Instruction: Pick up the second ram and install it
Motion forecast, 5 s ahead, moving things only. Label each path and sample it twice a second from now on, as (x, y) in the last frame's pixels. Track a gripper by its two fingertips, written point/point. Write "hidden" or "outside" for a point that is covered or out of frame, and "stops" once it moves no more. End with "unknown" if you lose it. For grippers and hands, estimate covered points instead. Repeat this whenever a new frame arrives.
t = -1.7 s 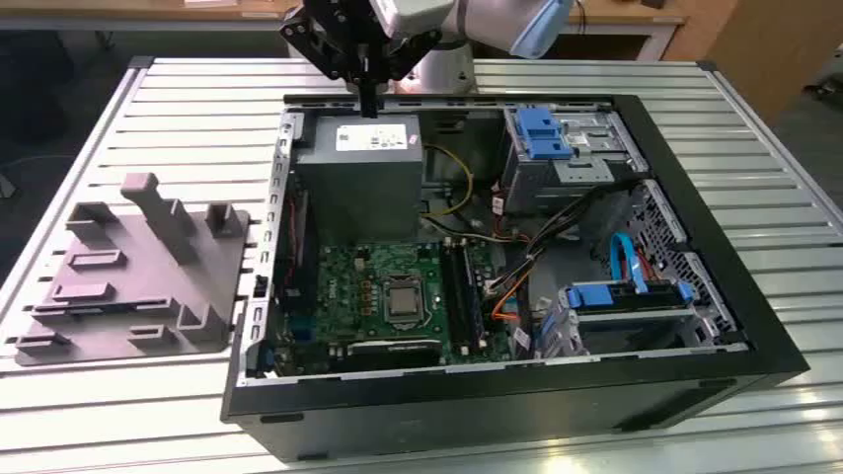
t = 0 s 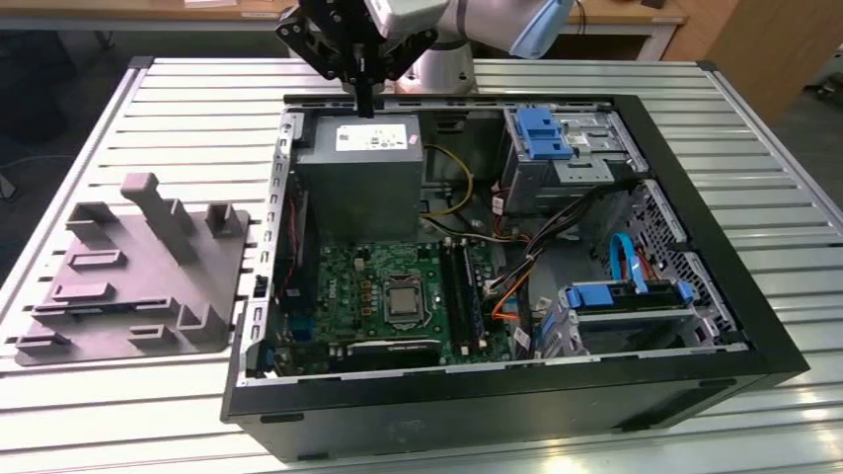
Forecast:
gripper: (370, 122)/(370, 122) (362, 123)/(362, 123) (352, 123)/(351, 123) (342, 123)/(342, 123) (331, 124)/(331, 124) (320, 124)/(319, 124) (309, 125)/(308, 125) (301, 125)/(300, 125) (293, 125)/(293, 125) (287, 126)/(287, 126) (279, 126)/(278, 126)

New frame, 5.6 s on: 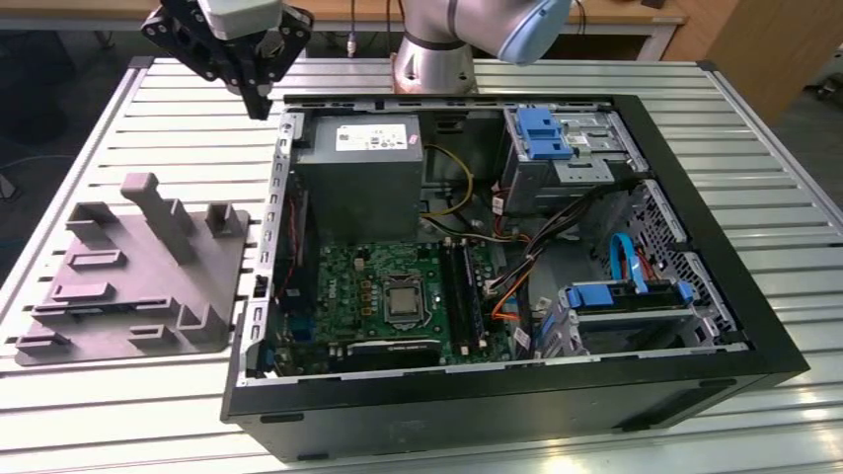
gripper: (266, 126)/(266, 126) (257, 127)/(257, 127) (248, 127)/(247, 127) (236, 128)/(236, 128) (225, 128)/(225, 128) (213, 129)/(212, 129) (199, 129)/(199, 129) (187, 130)/(187, 130) (174, 130)/(173, 130) (161, 131)/(160, 131) (149, 131)/(149, 131)

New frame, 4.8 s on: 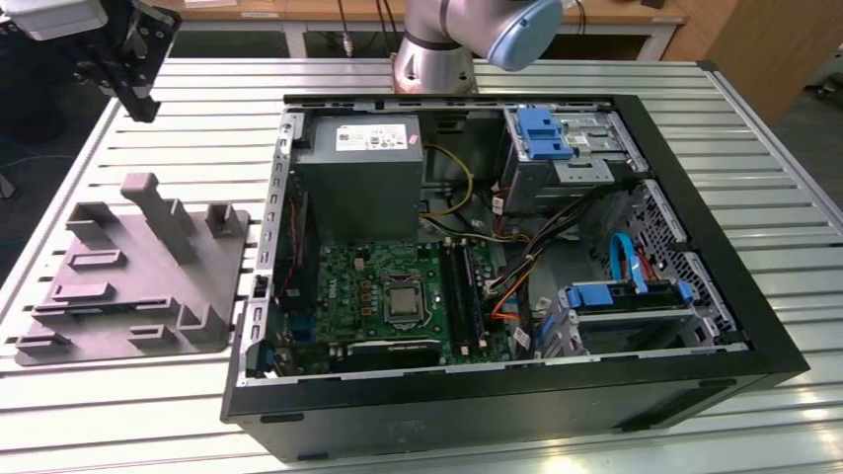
gripper: (154, 131)/(154, 131) (142, 132)/(142, 132) (126, 133)/(126, 133) (110, 134)/(110, 134) (98, 137)/(98, 137) (86, 140)/(86, 140) (77, 145)/(77, 145) (72, 155)/(71, 155) (68, 167)/(68, 167) (65, 180)/(65, 180) (62, 191)/(62, 191)

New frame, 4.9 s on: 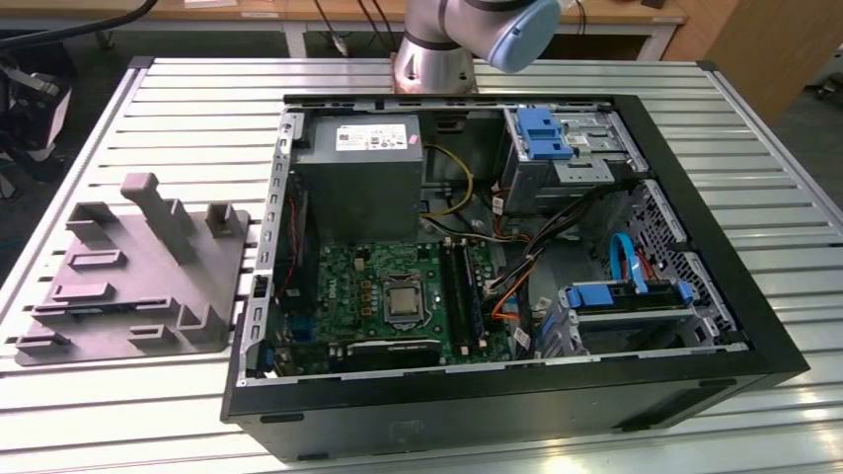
gripper: (63, 189)/(63, 189) (62, 200)/(61, 200) (61, 211)/(60, 211) (60, 222)/(60, 222) (59, 230)/(59, 230) (55, 240)/(55, 240) (55, 248)/(55, 248) stops

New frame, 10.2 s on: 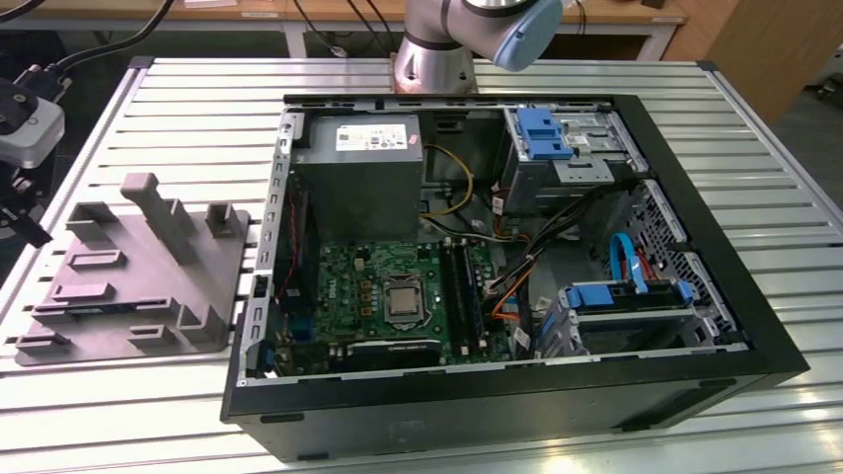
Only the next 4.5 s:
gripper: (51, 254)/(51, 255) (50, 255)/(50, 255) (50, 256)/(50, 256) (49, 257)/(49, 257) (49, 258)/(49, 258) (50, 260)/(50, 260) (54, 264)/(54, 264) (58, 268)/(58, 268) (61, 272)/(61, 272) (63, 275)/(63, 275)

